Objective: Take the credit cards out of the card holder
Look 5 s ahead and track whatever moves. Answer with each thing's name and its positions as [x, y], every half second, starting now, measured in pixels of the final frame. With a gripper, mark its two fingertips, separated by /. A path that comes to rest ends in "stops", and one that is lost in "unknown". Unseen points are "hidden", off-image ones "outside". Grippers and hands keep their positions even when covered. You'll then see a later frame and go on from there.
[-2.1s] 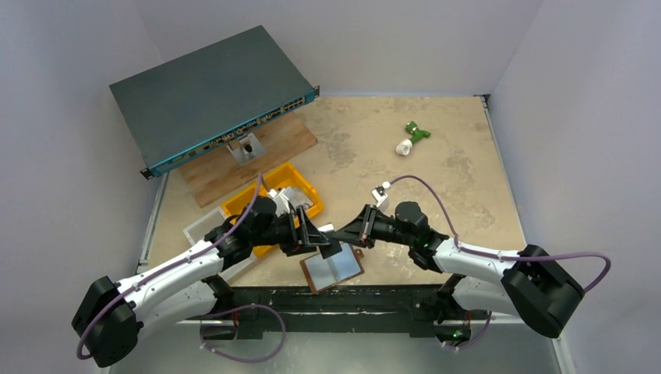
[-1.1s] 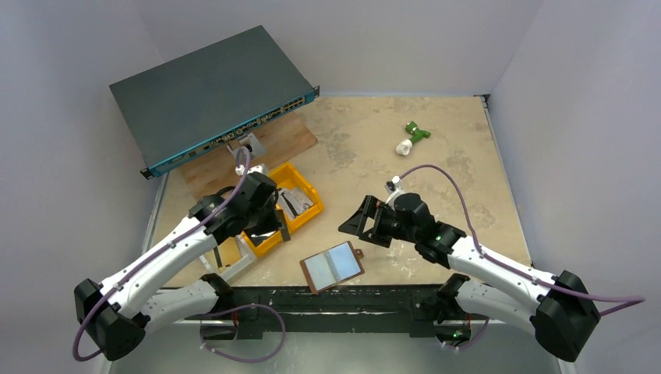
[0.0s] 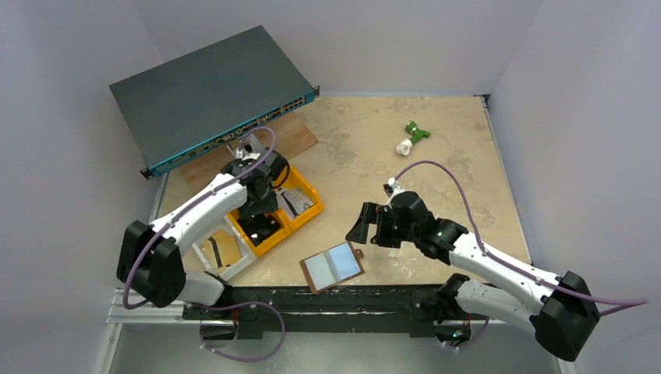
robot's left gripper: [251, 216]/[266, 211] [262, 217]/[285, 211] [276, 243]/[298, 241] [277, 246]/[299, 243] [277, 247]/[299, 244] [275, 248]/[297, 244] [274, 249]/[297, 244] [279, 253]/[301, 249] [293, 260]/[309, 257] [301, 263]/[314, 261] [311, 263]/[312, 263]
robot's right gripper: [347, 236]/[369, 240] [349, 232]/[373, 236] [348, 233]/[373, 236] [331, 250]/[354, 247] [324, 262]/[340, 258] [315, 272]/[330, 265] [315, 272]/[328, 267] [321, 269]/[324, 269] stops

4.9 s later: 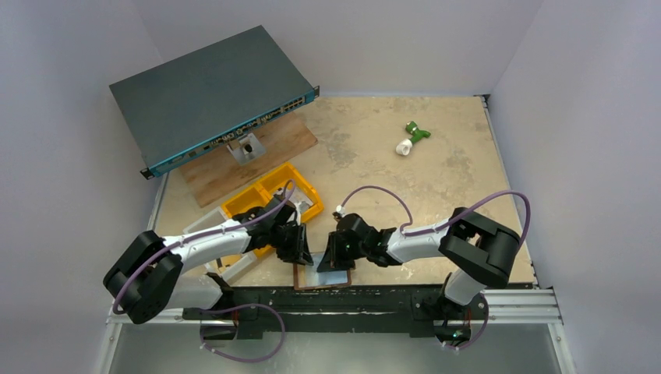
robot's left gripper: [309, 263]/[312, 263] [311, 262]/[311, 262] [311, 262]/[311, 262] [312, 261]/[314, 261] [319, 260]/[328, 259] [330, 264]/[342, 261] [331, 263]/[347, 259] [331, 257]/[350, 254] [307, 250]/[321, 249] [294, 265]/[297, 265] [296, 266]/[296, 266]
robot's right gripper: [319, 270]/[319, 270] [318, 265]/[328, 265] [336, 252]/[348, 252] [351, 259]/[355, 259] [350, 258]/[352, 258] [349, 260]/[350, 260] [351, 260]/[353, 260] [352, 252]/[356, 252] [342, 251]/[346, 250] [316, 263]/[320, 262] [308, 268]/[312, 268]

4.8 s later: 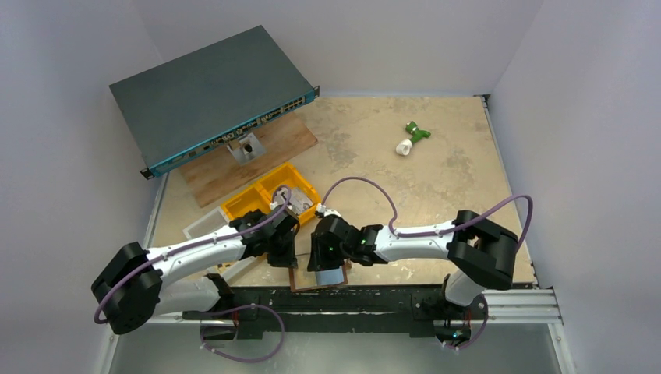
gold credit card: [304, 272] [304, 272] [304, 272] [304, 272] [308, 272] [311, 271] [314, 270] [316, 270] [319, 268] [323, 266] [327, 266]
robot's right gripper: [309, 268]/[312, 267] [312, 268]/[316, 268] [311, 268]/[315, 268] [311, 268]/[314, 268] [311, 268]/[315, 268] [314, 267]/[317, 267] [319, 268]/[320, 269] [322, 267]/[322, 267] [327, 266]/[327, 266] [332, 263]/[332, 263] [336, 264]/[336, 264]

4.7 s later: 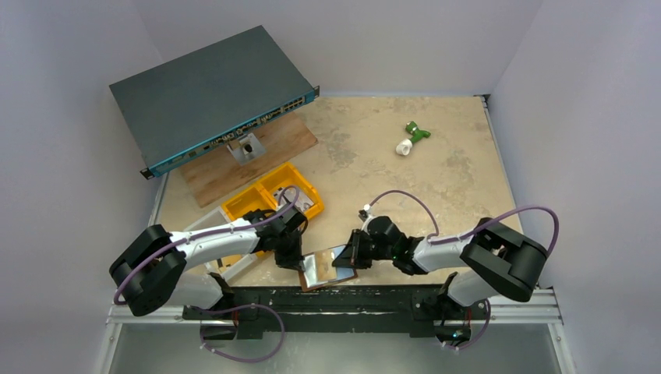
gold credit card: [325, 266] [329, 266] [333, 266] [333, 266] [333, 266] [336, 264] [342, 261] [344, 260] [343, 256] [340, 250] [335, 246]
robot's left gripper: [303, 268]/[303, 268] [305, 268]/[305, 268] [304, 268]/[304, 268] [308, 255]/[313, 255] [321, 263]/[321, 263] [317, 266]/[317, 266] [316, 266]/[316, 266] [311, 263]/[311, 263] [311, 257]/[324, 255] [320, 256]/[338, 252] [324, 247]/[337, 241]
robot's right gripper: [334, 263]/[334, 263] [338, 263]/[338, 263] [342, 263]/[342, 263] [341, 263]/[341, 263] [340, 263]/[340, 263] [344, 259]/[344, 259] [349, 256]/[349, 256] [351, 256]/[351, 256] [351, 252]/[351, 252] [347, 247]/[347, 247] [343, 240]/[343, 240]

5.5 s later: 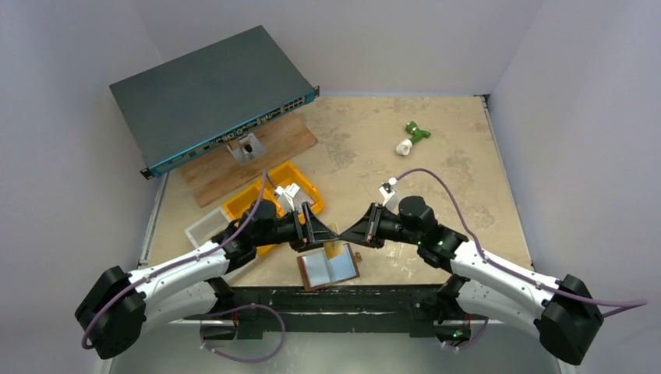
gold credit card: [333, 243] [328, 242] [279, 242] [255, 244] [239, 247] [232, 251] [232, 251] hidden hidden hidden hidden
robot's left gripper: [328, 242]/[337, 236] [329, 240]/[329, 240] [283, 235]/[283, 235] [238, 246]/[238, 246] [218, 242]/[218, 242] [209, 246]/[230, 234] [235, 239]/[260, 228] [285, 269]/[305, 265] [296, 275]/[314, 270] [305, 273]/[317, 270] [309, 269]/[311, 269]
robot's right gripper: [341, 236]/[341, 236] [341, 234]/[345, 236] [333, 250]/[333, 250] [321, 260]/[321, 260] [317, 258]/[317, 258] [318, 257]/[318, 257] [320, 258]/[320, 258] [324, 259]/[324, 259] stops

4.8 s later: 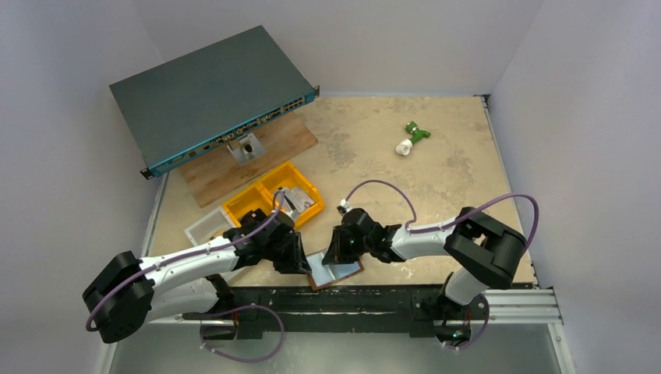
robot's left gripper: [307, 271]/[311, 270] [312, 265]/[312, 265] [318, 253]/[318, 253] [325, 250]/[325, 250] [329, 252]/[329, 252] [330, 253]/[330, 253] [342, 258]/[342, 258] [346, 265]/[347, 265] [337, 261]/[338, 261] [330, 259]/[331, 259] [320, 254]/[331, 254]
robot's right gripper: [323, 262]/[323, 262] [323, 262]/[323, 262] [324, 258]/[324, 258] [341, 247]/[344, 248] [366, 260]/[380, 262] [364, 265]/[364, 265] [348, 260]/[348, 260] [347, 259]/[347, 259] [345, 254]/[345, 254] [345, 252]/[345, 252] [342, 241]/[347, 242]

